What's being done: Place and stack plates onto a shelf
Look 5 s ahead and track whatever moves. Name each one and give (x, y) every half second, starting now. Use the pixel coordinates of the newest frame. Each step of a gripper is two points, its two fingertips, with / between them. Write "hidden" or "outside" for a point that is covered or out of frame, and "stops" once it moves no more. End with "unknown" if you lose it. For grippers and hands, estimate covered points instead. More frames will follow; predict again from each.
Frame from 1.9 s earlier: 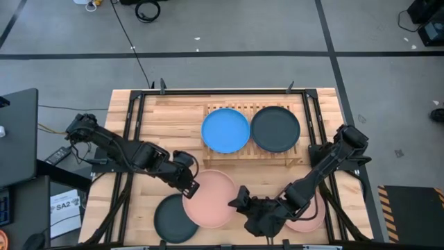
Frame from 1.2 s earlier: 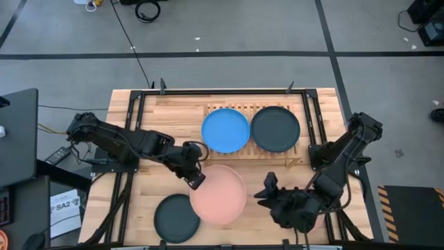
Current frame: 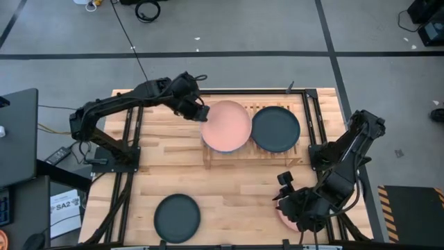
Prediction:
robot's left gripper: (207, 121)/(207, 121) (205, 123)/(205, 123) (204, 121)/(205, 121) (204, 121)/(205, 121) (203, 120)/(206, 121) (203, 117)/(206, 120) (200, 111)/(203, 115) (185, 118)/(186, 124) (182, 147)/(182, 154) (186, 160)/(185, 167) (186, 160)/(186, 167)
robot's right gripper: (277, 207)/(274, 200) (276, 207)/(274, 200) (276, 207)/(273, 200) (276, 207)/(273, 200) (276, 207)/(273, 200) (276, 207)/(273, 200) (276, 207)/(273, 200) (279, 205)/(277, 198) (287, 199)/(286, 192) (297, 191)/(297, 185) (301, 186)/(302, 181)

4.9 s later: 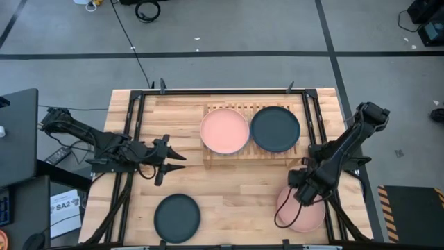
light pink plate: (301, 208) (301, 208) (301, 208) (301, 210) (293, 211) (286, 211) (282, 213) (274, 214) (262, 209) (249, 186) (239, 154)
robot's right gripper: (301, 185)/(301, 179) (301, 187)/(301, 181) (302, 188)/(302, 183) (301, 186)/(301, 186) (294, 185)/(294, 185) (288, 189)/(288, 188) (286, 189)/(286, 188) (278, 190)/(278, 189) (265, 185)/(265, 184) (256, 158)/(256, 158) (252, 131)/(252, 131)

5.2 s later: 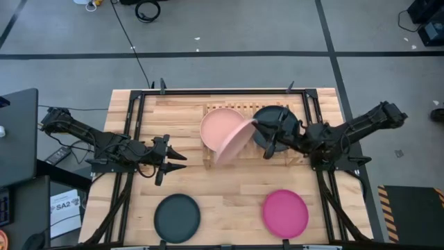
light pink plate: (235, 142) (250, 119) (270, 117) (277, 120) (276, 121) (274, 124) (275, 125) stops
robot's right gripper: (252, 123)/(252, 123) (269, 100)/(269, 100) (292, 108)/(292, 107) (299, 110)/(300, 110) (296, 111)/(297, 111) (291, 111)/(292, 111) (292, 109)/(292, 109) (292, 109)/(292, 109) (291, 110)/(293, 108) (289, 111)/(296, 105) (289, 111)/(296, 105)

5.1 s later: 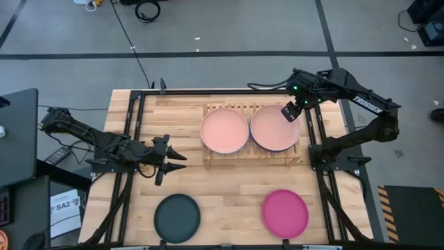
robot's right gripper: (289, 111)/(296, 105) (291, 117)/(298, 111) (290, 135)/(296, 127) (289, 164)/(293, 154) (282, 195)/(284, 183) (273, 203)/(274, 192) (271, 202)/(270, 191) (275, 198)/(273, 188) (276, 197)/(274, 187) (277, 198)/(276, 193) (278, 198)/(277, 197)

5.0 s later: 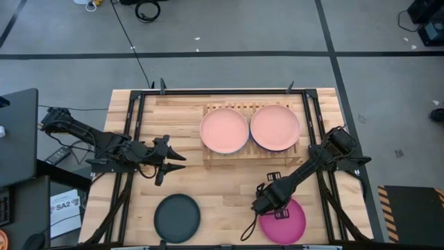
magenta plate: (282, 220) (268, 225) (245, 216) (225, 201) (212, 190) (208, 185) (205, 187) (203, 188) (201, 191) (198, 194) (194, 198)
robot's left gripper: (186, 160)/(186, 167) (186, 160)/(186, 167) (186, 160)/(186, 167) (186, 161)/(186, 167) (187, 173)/(187, 178) (189, 176)/(189, 181) (189, 177)/(190, 181) (188, 177)/(188, 178) (188, 177)/(188, 178) stops
robot's right gripper: (278, 198)/(277, 197) (268, 200)/(268, 200) (252, 193)/(252, 193) (240, 181)/(240, 181) (233, 179)/(233, 178) (231, 175)/(231, 175) (228, 176)/(228, 176) (226, 181)/(227, 180) (224, 194)/(226, 191) (224, 202)/(229, 196) (240, 209)/(243, 202)

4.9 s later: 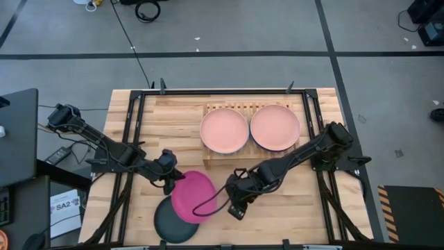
magenta plate: (194, 197) (191, 203) (192, 201) (210, 167) (228, 133) (228, 128) (224, 129) stops
robot's left gripper: (185, 177)/(185, 177) (184, 186)/(184, 186) (187, 175)/(187, 175) (195, 129)/(195, 129) (218, 111)/(218, 111) (214, 109)/(214, 109) (211, 114)/(211, 114) (211, 115)/(212, 115) (210, 114)/(213, 116) (216, 112)/(219, 115) (211, 105)/(214, 108)
robot's right gripper: (234, 210)/(238, 203) (259, 210)/(260, 201) (256, 218)/(256, 208) (248, 215)/(247, 206) (246, 214)/(245, 205) stops

